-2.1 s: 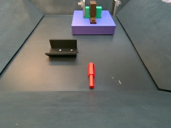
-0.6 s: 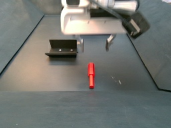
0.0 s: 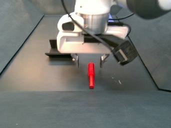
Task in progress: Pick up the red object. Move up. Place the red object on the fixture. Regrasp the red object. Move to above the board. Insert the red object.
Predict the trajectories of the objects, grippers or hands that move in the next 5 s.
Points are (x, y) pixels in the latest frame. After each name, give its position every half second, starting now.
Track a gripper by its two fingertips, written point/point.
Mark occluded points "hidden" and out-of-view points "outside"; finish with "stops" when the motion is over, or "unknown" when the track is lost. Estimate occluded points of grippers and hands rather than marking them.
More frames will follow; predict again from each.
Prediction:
red peg: (91, 75) (91, 75) (91, 75) (91, 75) (90, 75) (89, 74) (90, 73) (90, 71) (91, 63) (88, 58) (78, 45)
gripper: (78, 65)/(99, 66) (77, 66)/(98, 68) (78, 67)/(99, 69) (78, 68)/(99, 70) (82, 67)/(95, 68) (85, 66)/(94, 67) (85, 66)/(95, 67) (85, 64)/(94, 65) (85, 55)/(95, 56) (83, 49)/(94, 51) (75, 37)/(85, 39)

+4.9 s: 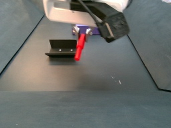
red peg: (80, 47) (71, 41) (64, 34) (59, 30) (60, 33) (62, 39) (62, 39) (62, 40) (63, 40) stops
gripper: (76, 39)/(86, 40) (68, 33)/(78, 35) (60, 27)/(70, 28) (55, 22)/(64, 23) (55, 26)/(64, 27) (57, 31)/(65, 32) (57, 31)/(65, 32) (57, 31)/(66, 33) (57, 33)/(66, 34) (58, 33)/(66, 34) (52, 28)/(71, 32)

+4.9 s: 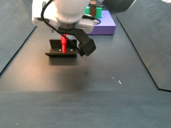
gripper: (52, 30)/(71, 33) (50, 23)/(70, 28) (49, 17)/(69, 24) (47, 14)/(67, 22) (44, 13)/(63, 20) (40, 16)/(60, 19) (36, 20)/(57, 22) (39, 25)/(61, 25) (49, 32)/(69, 31) (54, 36)/(73, 35) (54, 35)/(73, 35)

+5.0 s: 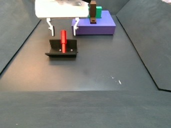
red peg: (64, 41) (64, 41) (64, 41) (63, 41) (63, 40) (63, 40) (64, 40) (58, 9) hidden hidden hidden
gripper: (54, 35)/(73, 35) (53, 35)/(72, 36) (53, 36)/(72, 36) (59, 36)/(67, 37) (59, 36)/(68, 36) (59, 36)/(67, 36) (59, 35)/(67, 35) outside outside outside outside

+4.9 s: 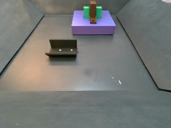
red peg: hidden hidden hidden hidden (95, 4) (94, 6) (94, 9) (95, 10) (94, 10) (94, 10) (94, 14)
gripper: outside outside outside outside outside outside (90, 3)/(97, 3) (90, 5)/(97, 5) (89, 5)/(97, 5) (89, 5)/(97, 5) (89, 9)/(96, 9)

